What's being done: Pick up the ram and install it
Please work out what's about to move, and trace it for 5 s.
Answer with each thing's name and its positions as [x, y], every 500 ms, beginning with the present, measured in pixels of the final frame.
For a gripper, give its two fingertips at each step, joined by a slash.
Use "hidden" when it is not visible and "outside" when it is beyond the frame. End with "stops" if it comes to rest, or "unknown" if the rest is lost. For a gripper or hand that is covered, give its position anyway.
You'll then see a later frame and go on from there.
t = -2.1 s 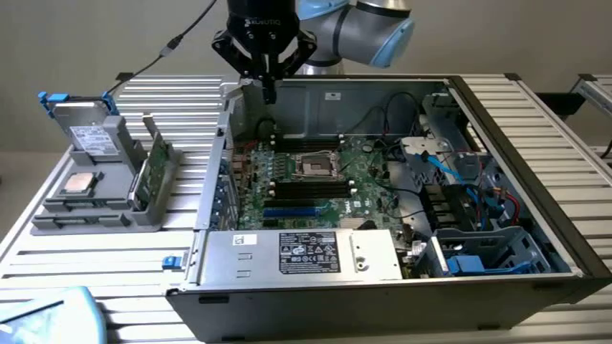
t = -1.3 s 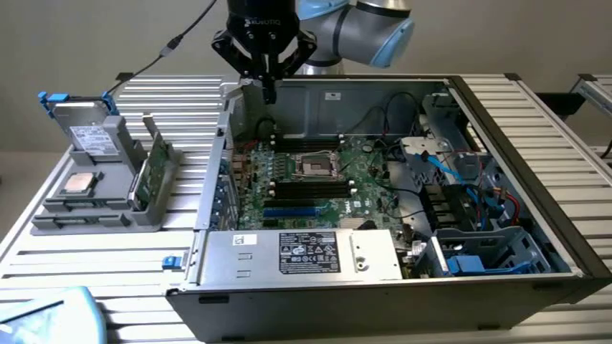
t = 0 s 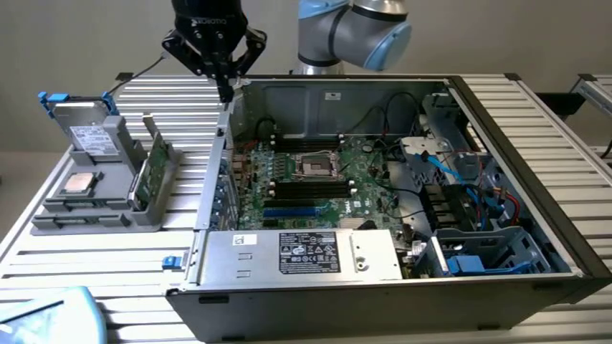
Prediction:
gripper: [229, 97]/[228, 97] [212, 98]/[212, 98] [197, 98]/[196, 98] [182, 99]/[181, 99] [167, 100]/[166, 100] [151, 102]/[151, 102] [136, 103]/[136, 103] [121, 104]/[120, 104] [104, 105]/[104, 105] [87, 106]/[87, 106] [71, 108]/[70, 108]

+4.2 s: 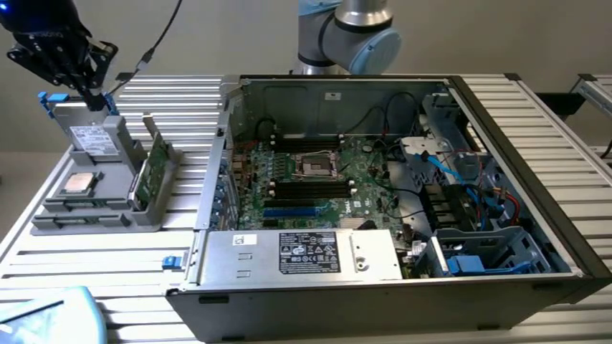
gripper: [98, 105]/[97, 105] [80, 107]/[80, 107] [65, 110]/[64, 110] [53, 113]/[53, 113] [43, 117]/[42, 117] [40, 119]/[40, 119] stops

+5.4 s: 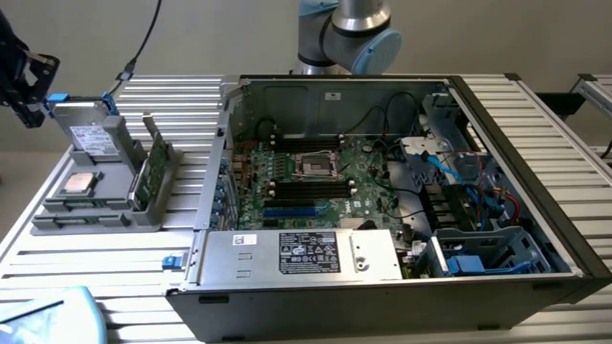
gripper: [36, 121]/[35, 121] [35, 122]/[34, 122] [34, 123]/[33, 123] [34, 126]/[33, 126] [34, 129]/[34, 129] [34, 132]/[34, 132] [35, 135]/[34, 135] [35, 137]/[35, 138] [36, 140]/[35, 140] stops

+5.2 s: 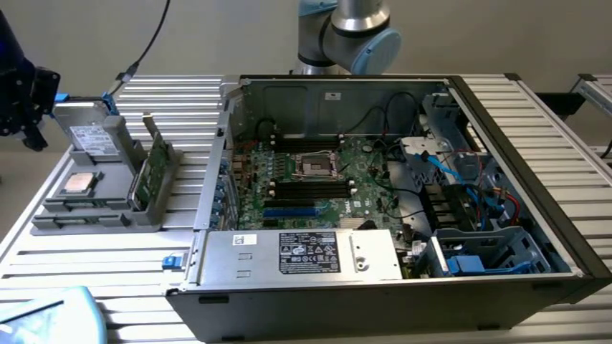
gripper: [37, 145]/[36, 145] [37, 147]/[37, 147] [38, 148]/[38, 149] [39, 150]/[38, 150] [39, 151]/[39, 151] [40, 151]/[39, 152] [44, 147]/[35, 157] [47, 150]/[38, 160] [49, 155]/[41, 165] [52, 159]/[43, 169] [54, 163]/[46, 173]

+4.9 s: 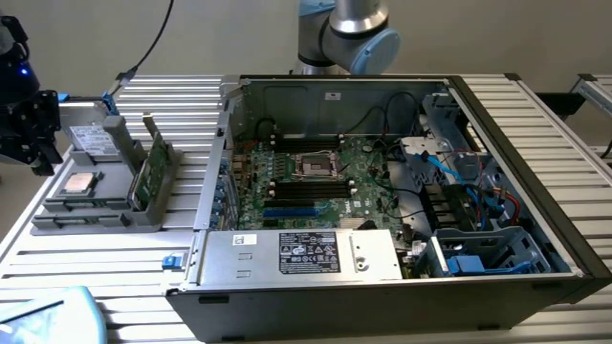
gripper: [53, 163]/[45, 172] [56, 165]/[49, 175] [56, 168]/[49, 178] [55, 172]/[48, 182] [55, 178]/[48, 188] [56, 185]/[49, 195] [59, 189]/[52, 200] [62, 193]/[55, 203] [64, 196]/[58, 206] [67, 199]/[61, 210] [69, 202]/[64, 213]

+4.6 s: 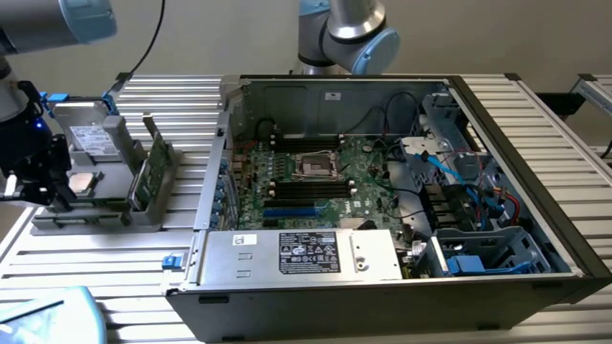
gripper: [67, 200]/[62, 210] [70, 203]/[65, 213] [72, 206]/[67, 216] [75, 209]/[70, 219] [77, 212]/[73, 222] [81, 215]/[77, 225] [87, 216]/[83, 226] stops

